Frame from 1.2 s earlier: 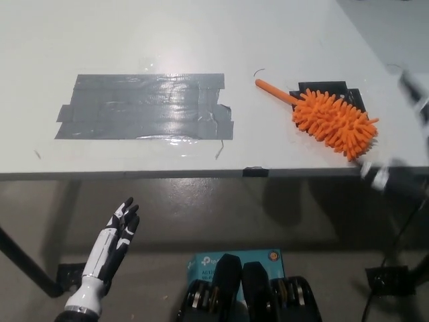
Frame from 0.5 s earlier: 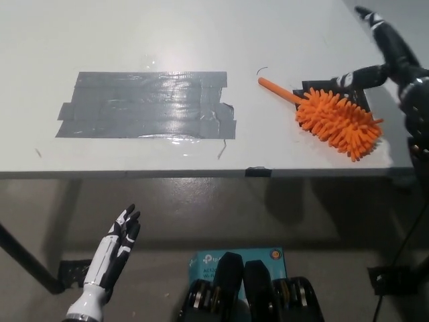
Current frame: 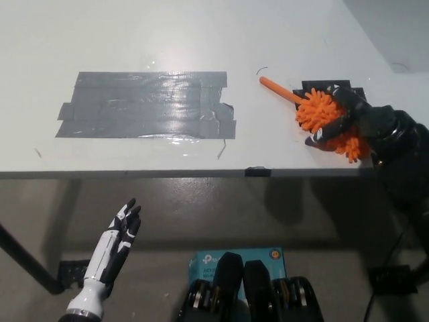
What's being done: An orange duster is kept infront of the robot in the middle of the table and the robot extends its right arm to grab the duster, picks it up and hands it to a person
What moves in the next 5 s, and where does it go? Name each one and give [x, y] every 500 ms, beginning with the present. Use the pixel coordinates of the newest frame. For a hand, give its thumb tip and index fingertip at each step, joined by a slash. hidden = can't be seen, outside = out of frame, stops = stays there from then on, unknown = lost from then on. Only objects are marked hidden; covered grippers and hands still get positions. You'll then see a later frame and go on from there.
orange duster: [330, 119] [329, 118] [334, 109] [339, 102] [353, 98] [370, 73] [362, 53] [318, 58] [279, 74] [263, 85] [244, 78]
left robot hand: [133, 199]/[139, 208] [134, 198]/[140, 207] [135, 192]/[141, 200] [136, 186]/[142, 194] [137, 185]/[143, 193] [137, 186]/[143, 194] [137, 187]/[143, 195] [137, 182]/[142, 190] [137, 178]/[142, 186] [137, 176]/[142, 184] [136, 174]/[142, 182]
right robot hand: [307, 142]/[330, 88] [307, 137]/[328, 86] [319, 124]/[328, 83] [328, 116]/[332, 78] [339, 106]/[345, 78] [355, 68]/[357, 55] [350, 41]/[337, 34] [307, 43]/[287, 39] [268, 59]/[253, 52] [253, 71]/[243, 61] [239, 69]/[231, 60]
human hand: outside outside outside outside outside outside outside [274, 8]/[271, 33] [265, 26]/[262, 39] [256, 43]/[250, 48] [245, 36]/[237, 41]

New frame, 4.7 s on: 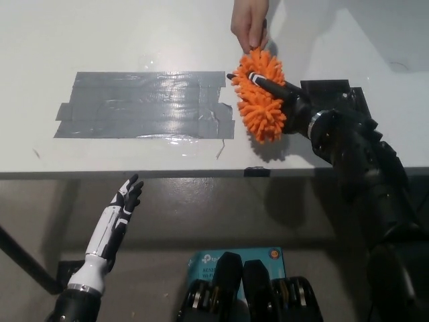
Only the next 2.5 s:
orange duster: [259, 87] [233, 71] hidden hidden hidden hidden
left robot hand: [137, 175]/[142, 183] [135, 174]/[141, 182] [137, 174]/[143, 182] [137, 182]/[143, 191] [135, 202]/[141, 211] [136, 210]/[142, 218]
right robot hand: [249, 75]/[239, 64] [231, 64]/[225, 57] [273, 36]/[265, 48] [309, 151]/[324, 99] [319, 229]/[347, 159] [292, 251]/[317, 187]
human hand: [254, 46]/[247, 52] [239, 30]/[231, 33] outside outside outside outside

